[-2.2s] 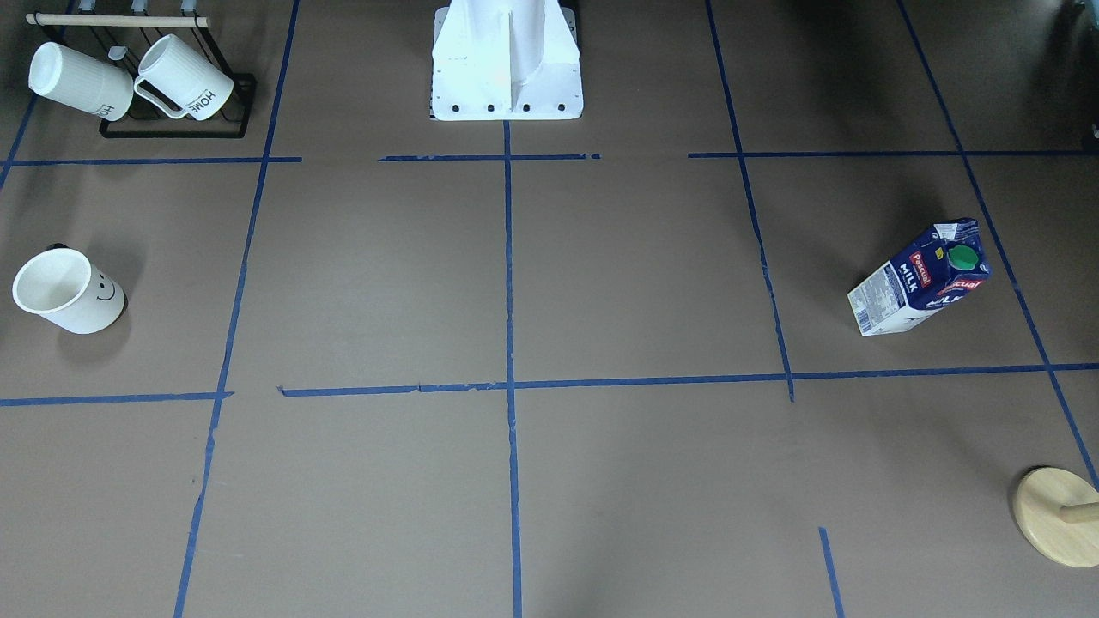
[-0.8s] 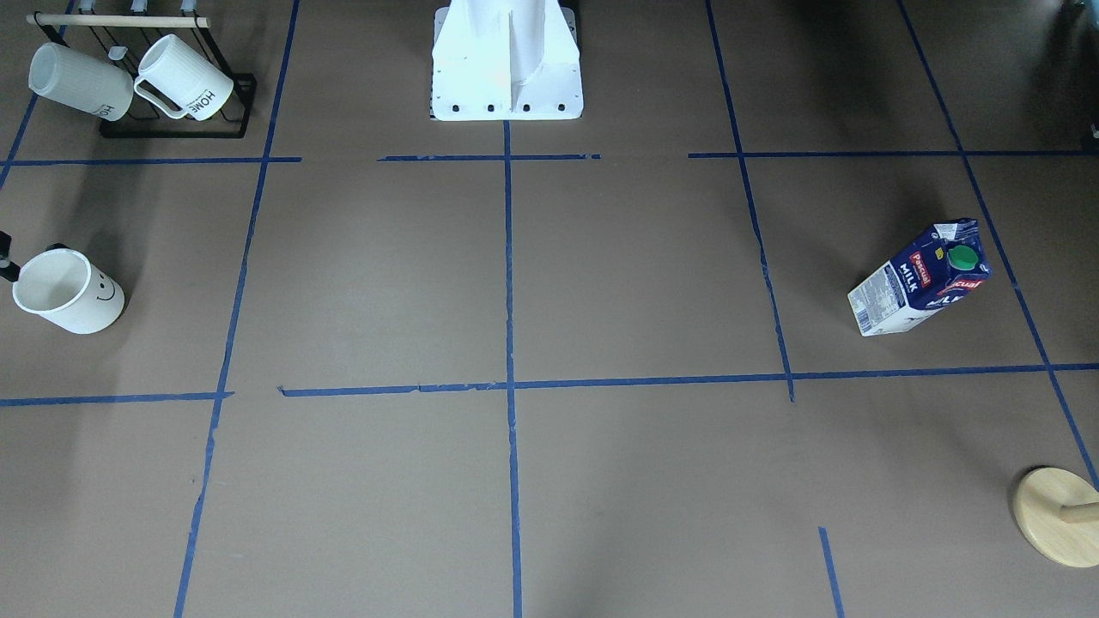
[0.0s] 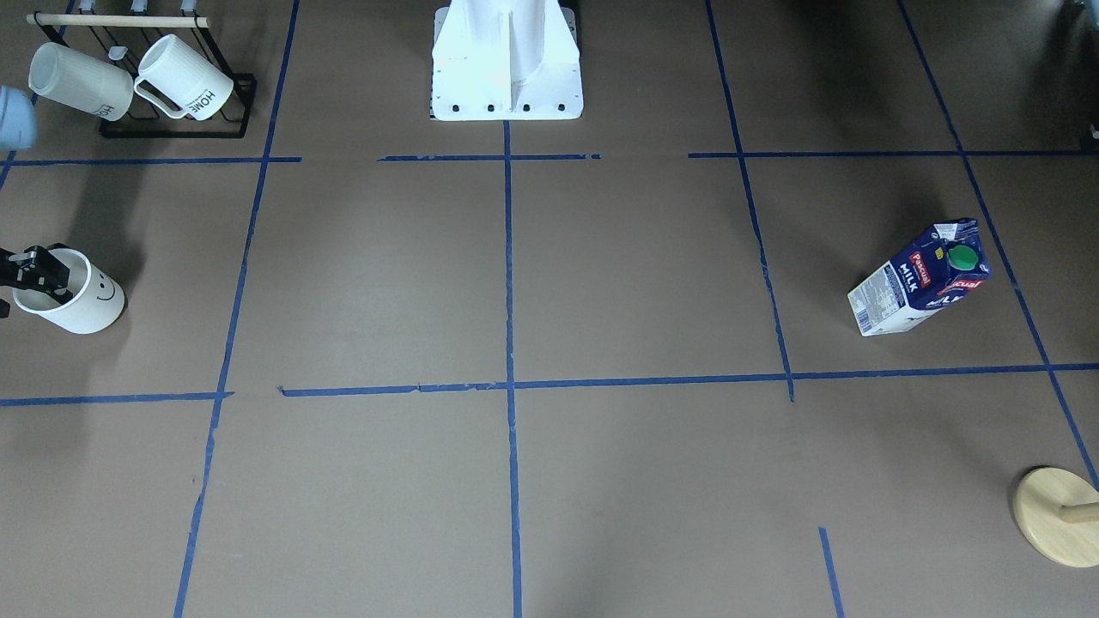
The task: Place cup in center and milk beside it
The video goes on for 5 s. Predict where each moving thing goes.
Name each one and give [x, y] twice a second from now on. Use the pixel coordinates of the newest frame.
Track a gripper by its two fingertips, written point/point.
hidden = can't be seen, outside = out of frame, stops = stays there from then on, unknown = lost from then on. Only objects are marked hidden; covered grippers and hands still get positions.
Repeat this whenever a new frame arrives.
white cup with dark handle: [69, 290] [159, 303] [249, 316] [334, 326] [402, 323] [469, 320] [488, 319] stops
robot's left gripper: outside/[1082, 148] outside/[1082, 148] outside/[1082, 148] outside/[1082, 148] outside/[1083, 148] outside/[1083, 148] outside/[1083, 149] outside/[1093, 167] outside outside [1088, 219]/[1022, 218]
robot's right gripper: [59, 300]/outside [49, 307]/[34, 310] [109, 322]/[105, 323] [321, 338]/[317, 338] [439, 328]/[436, 328] [459, 318]/[454, 317] [444, 327]/[395, 323] [224, 344]/[137, 343] outside outside outside

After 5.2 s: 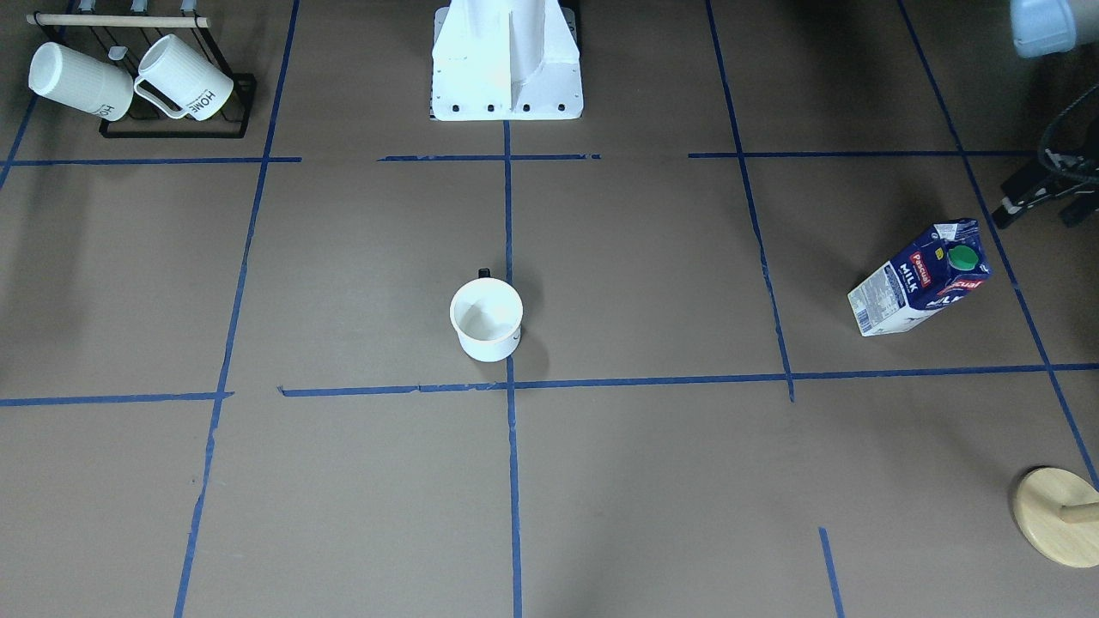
blue and white milk carton: [920, 278] [920, 278] [920, 278] [918, 281] [913, 287] [812, 291] [691, 294] [573, 297] [571, 308] [568, 318] [567, 323]
robot's left gripper: [1059, 223]/[997, 225] [1016, 239]/[955, 248] [997, 252]/[938, 261] [985, 269]/[929, 275] [961, 280]/[930, 282] [881, 296]/[852, 299] [671, 301]/[640, 304] [596, 288]/[564, 291] [587, 296]/[549, 300] [595, 286]/[524, 292] [650, 249]/[571, 250]

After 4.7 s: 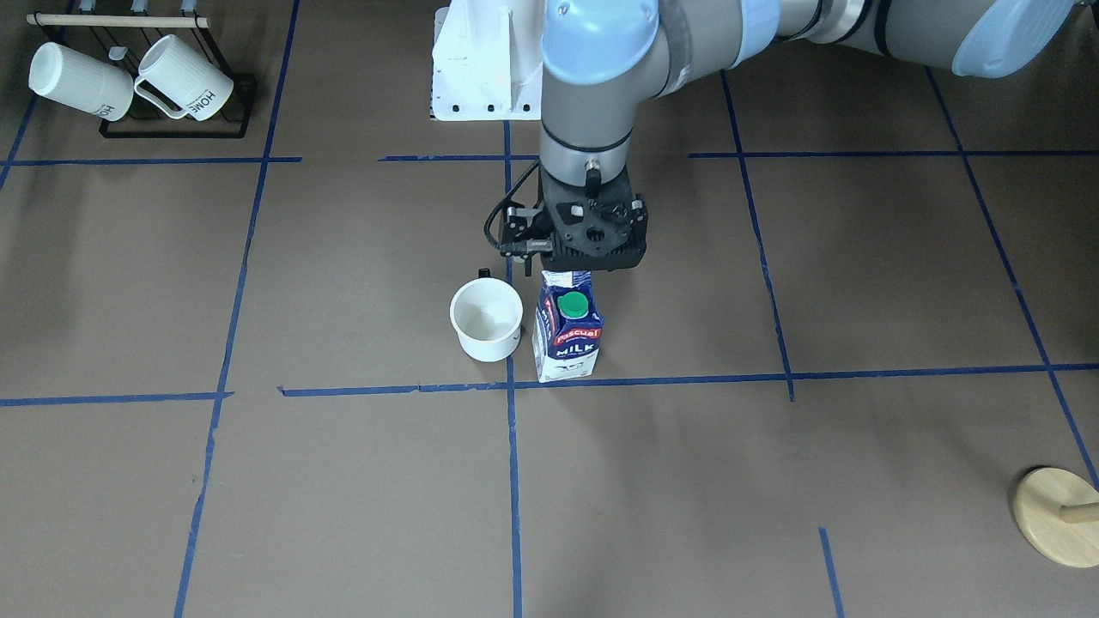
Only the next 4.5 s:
robot's left gripper: [603, 270]/[529, 274] [739, 242]/[659, 235] [992, 227]/[910, 207] outside/[1054, 154] outside/[1063, 157] outside/[1075, 163] outside/[1085, 159] stops

